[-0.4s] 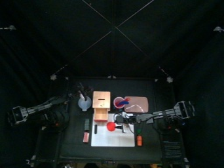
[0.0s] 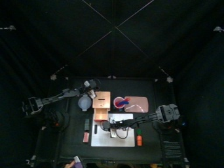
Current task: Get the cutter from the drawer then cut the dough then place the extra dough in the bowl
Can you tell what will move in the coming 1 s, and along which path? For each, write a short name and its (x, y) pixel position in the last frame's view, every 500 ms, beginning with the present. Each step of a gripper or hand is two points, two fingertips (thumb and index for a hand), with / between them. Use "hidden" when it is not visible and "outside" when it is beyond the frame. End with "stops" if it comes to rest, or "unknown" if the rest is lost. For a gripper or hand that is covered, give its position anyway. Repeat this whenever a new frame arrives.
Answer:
human hand: (71, 167)/(75, 161) (76, 167)/(80, 158) (77, 167)/(81, 159)
robot's right gripper: (104, 132)/(104, 131) (98, 132)/(98, 132) (98, 123)/(98, 122)

